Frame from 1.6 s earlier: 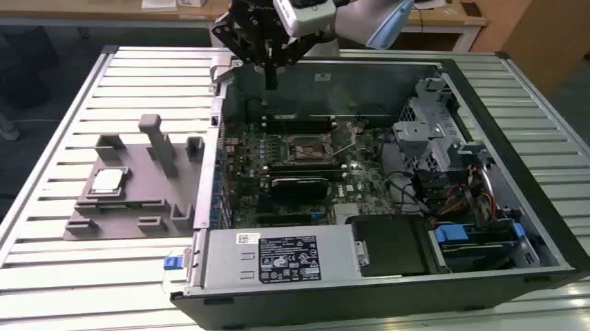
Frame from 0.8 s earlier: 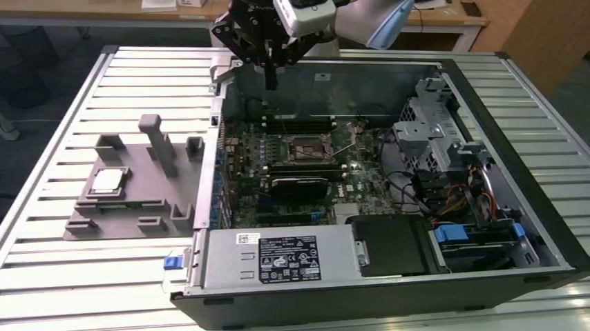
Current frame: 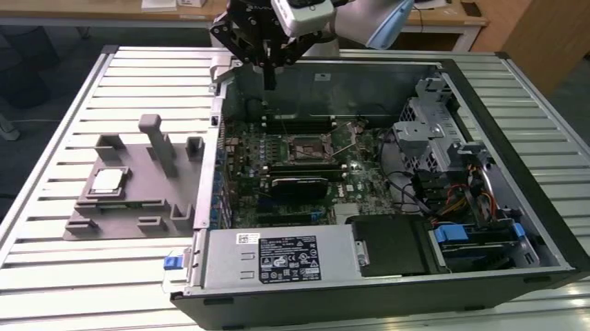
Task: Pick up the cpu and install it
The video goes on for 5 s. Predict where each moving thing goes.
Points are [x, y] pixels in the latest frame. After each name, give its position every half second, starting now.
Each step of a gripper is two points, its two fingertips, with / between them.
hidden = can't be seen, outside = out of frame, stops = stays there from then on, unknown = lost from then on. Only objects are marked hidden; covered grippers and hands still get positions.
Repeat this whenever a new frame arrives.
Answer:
gripper: [271, 93]/[270, 93] [264, 93]/[264, 93] [255, 93]/[254, 93] [244, 93]/[243, 93] [233, 93]/[233, 93] [228, 93]/[228, 93] [224, 94]/[223, 94] [218, 94]/[217, 94] [212, 95]/[212, 95] [207, 95]/[206, 95] [201, 95]/[200, 95]

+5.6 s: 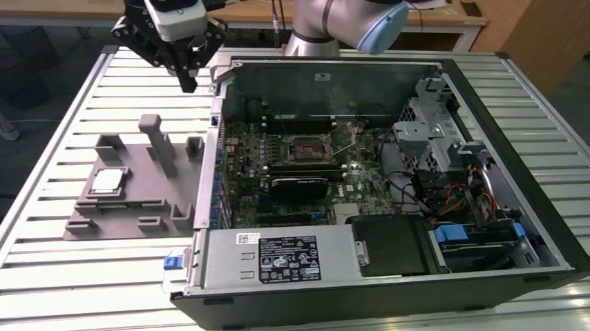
gripper: [193, 96]/[192, 96] [186, 97]/[186, 97] [180, 99]/[180, 99] [176, 100]/[175, 100] [173, 100]/[172, 100] [170, 101]/[169, 101] [167, 102]/[166, 102] [163, 104]/[163, 104] [160, 105]/[159, 105] [156, 106]/[156, 106] [152, 108]/[151, 108]

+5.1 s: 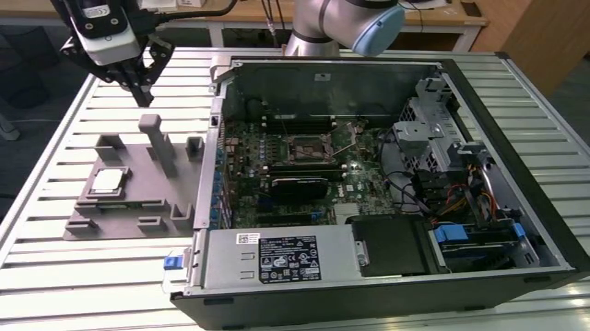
gripper: [150, 109]/[150, 109] [145, 111]/[145, 111] [140, 113]/[140, 113] [136, 115]/[135, 115] [132, 117]/[131, 117] [127, 119]/[126, 119] [120, 122]/[119, 122] [116, 125]/[116, 125] [115, 128]/[114, 127] [113, 130]/[113, 130] [112, 132]/[111, 132]

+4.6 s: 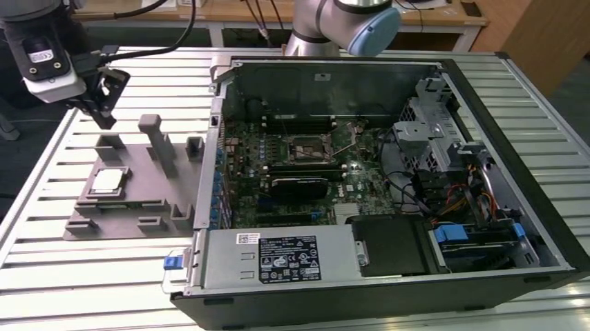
gripper: [113, 130]/[112, 130] [112, 133]/[111, 133] [110, 135]/[110, 135] [108, 137]/[108, 137] [108, 137]/[108, 137] [108, 137]/[108, 137] [106, 138]/[105, 138] [102, 139]/[102, 139] [99, 140]/[98, 140] [96, 141]/[95, 141] [94, 143]/[94, 143]

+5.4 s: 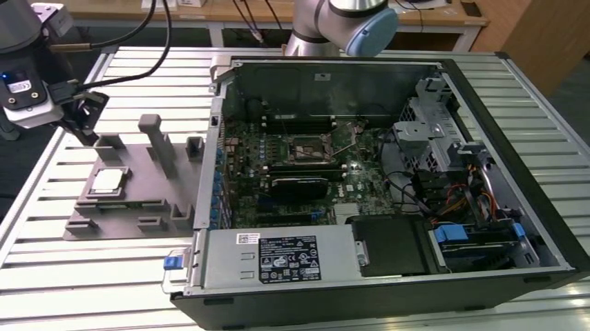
gripper: [95, 146]/[95, 146] [97, 150]/[96, 150] [98, 154]/[97, 153] [99, 157]/[99, 157] [100, 161]/[100, 161] [101, 166]/[101, 165] [103, 170]/[102, 170] [104, 175]/[104, 175] [106, 178]/[106, 178] stops

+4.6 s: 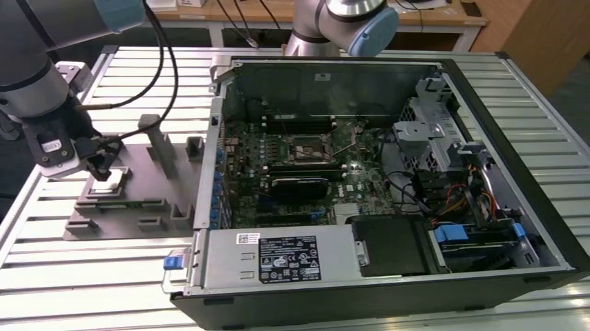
gripper: [108, 181]/[108, 181] [108, 181]/[108, 181] [109, 181]/[107, 181] [116, 182]/[100, 181] [120, 181]/[94, 180] [123, 181]/[91, 179] [124, 183]/[93, 182] [125, 185]/[95, 183] stops

